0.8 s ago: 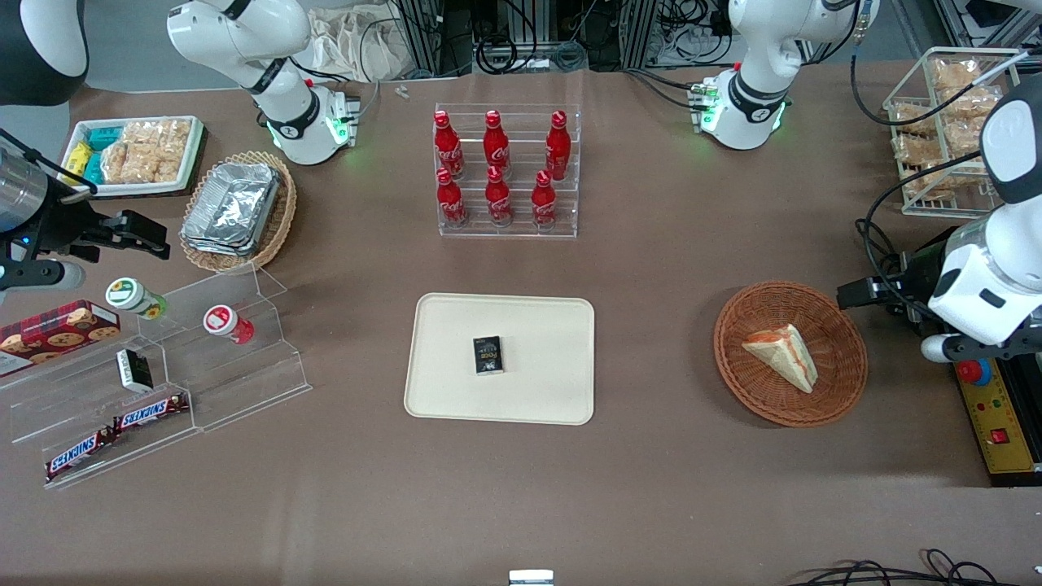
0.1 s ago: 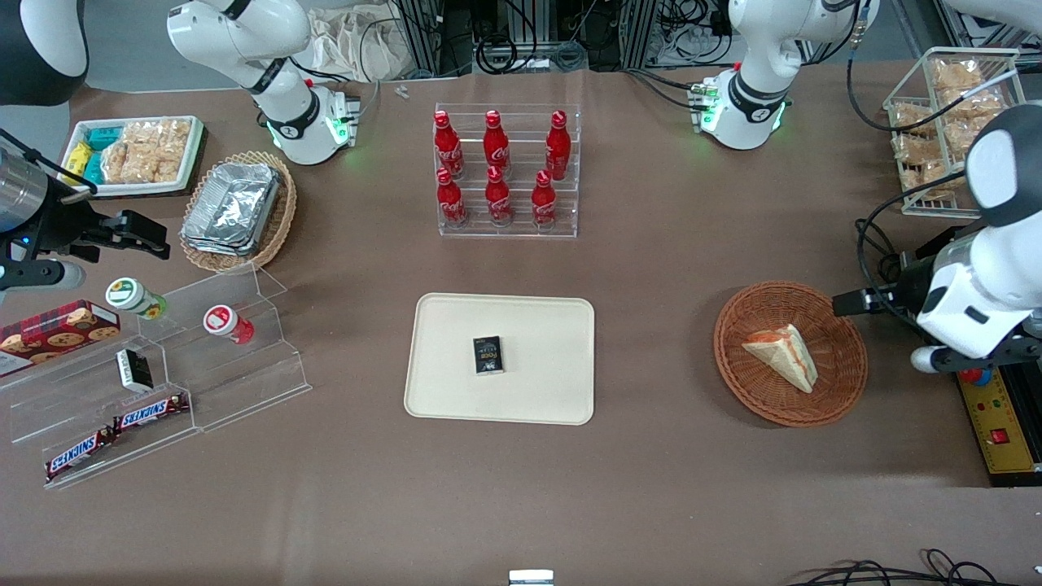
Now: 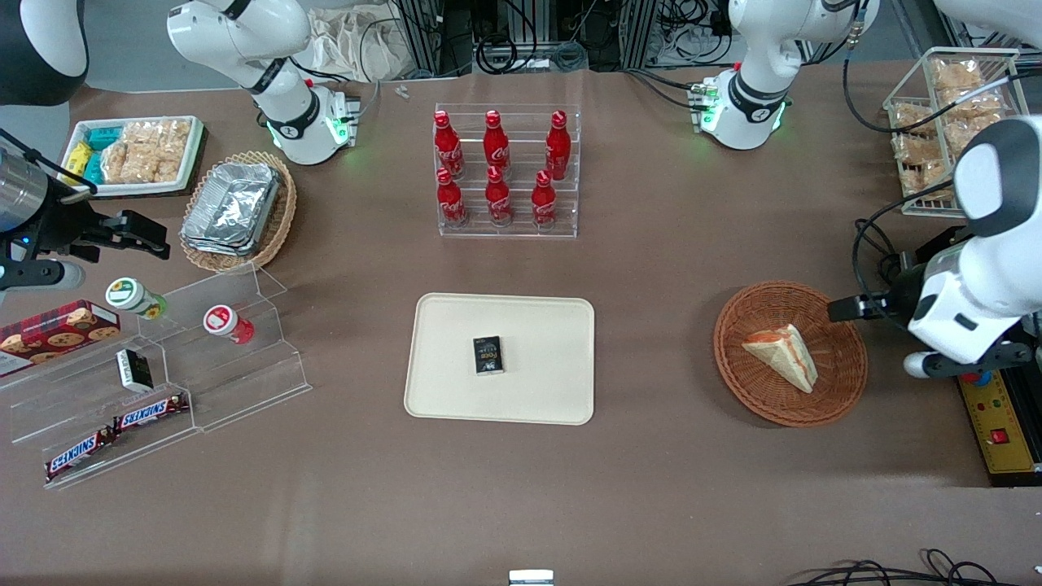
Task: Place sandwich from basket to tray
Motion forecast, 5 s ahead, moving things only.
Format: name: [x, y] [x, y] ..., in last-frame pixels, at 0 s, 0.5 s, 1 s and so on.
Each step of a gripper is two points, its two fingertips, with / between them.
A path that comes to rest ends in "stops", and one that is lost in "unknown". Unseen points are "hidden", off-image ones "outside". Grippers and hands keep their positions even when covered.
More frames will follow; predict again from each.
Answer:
triangular wrapped sandwich: [785, 355] [785, 355] [785, 355] [785, 355] [784, 354] [791, 330] [804, 309] [727, 307] [630, 329] [582, 343] [572, 345]
gripper: [833, 322]/[889, 313] [795, 331]/[840, 319] [793, 358]/[826, 334] [786, 359]/[814, 333] [783, 355]/[800, 341] [792, 327]/[799, 322] [818, 297]/[825, 293] [733, 290]/[743, 288] [623, 311]/[632, 311] [575, 330]/[583, 330] [568, 338]/[580, 339]

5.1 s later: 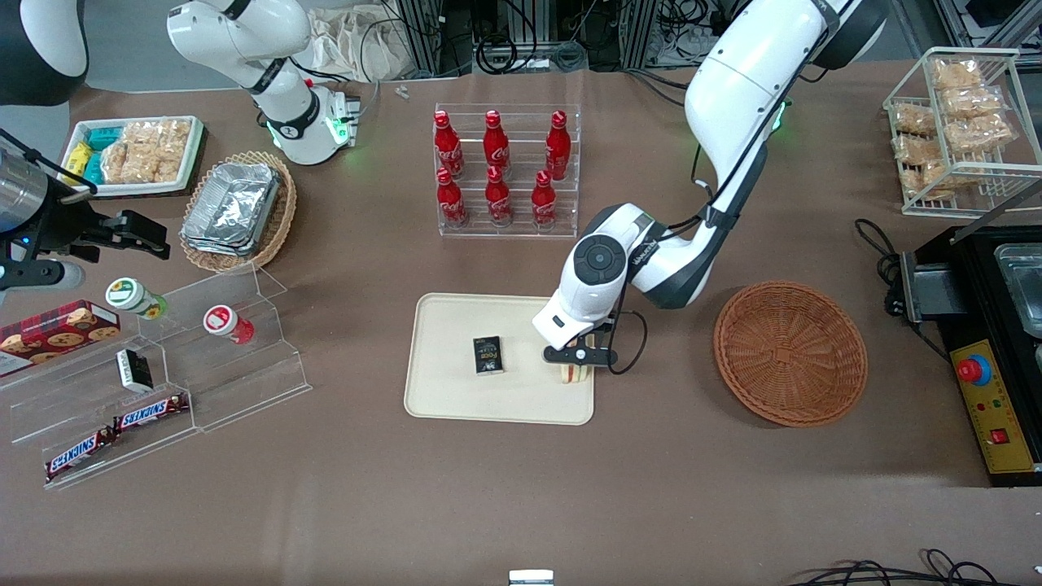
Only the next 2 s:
gripper: [566, 339]/[583, 339] [582, 337]/[629, 334] [691, 305]/[747, 298] [825, 279]/[887, 266] [851, 272]/[917, 272]

